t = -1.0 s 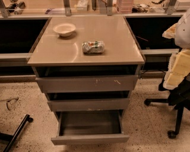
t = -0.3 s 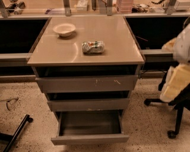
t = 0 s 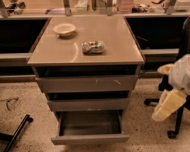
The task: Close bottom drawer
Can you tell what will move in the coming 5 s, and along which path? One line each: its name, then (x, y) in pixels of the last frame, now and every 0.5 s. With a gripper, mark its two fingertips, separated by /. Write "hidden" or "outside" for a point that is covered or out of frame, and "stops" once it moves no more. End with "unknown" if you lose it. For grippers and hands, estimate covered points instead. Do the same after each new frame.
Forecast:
robot gripper: (158, 70)/(154, 118) (150, 93)/(145, 138) (144, 104)/(139, 146) (140, 110)/(135, 149) (135, 116)/(131, 151) (134, 115)/(128, 150) (132, 118)/(126, 151) (124, 129)/(119, 151) (116, 137)/(112, 151) (114, 141)/(110, 151) (112, 142)/(108, 151)

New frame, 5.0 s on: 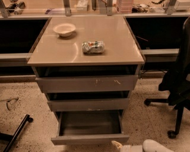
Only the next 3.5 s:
gray drawer: (90, 127) (90, 127) (90, 126) (90, 126) (90, 127) (90, 125) (90, 121) (90, 116)
robot gripper: (112, 142)/(108, 151) (107, 138)/(103, 151) (106, 134)/(100, 151) (106, 136)/(101, 151) (106, 139)/(102, 151) (105, 138)/(101, 151) (101, 134)/(97, 151) (97, 127)/(93, 148)

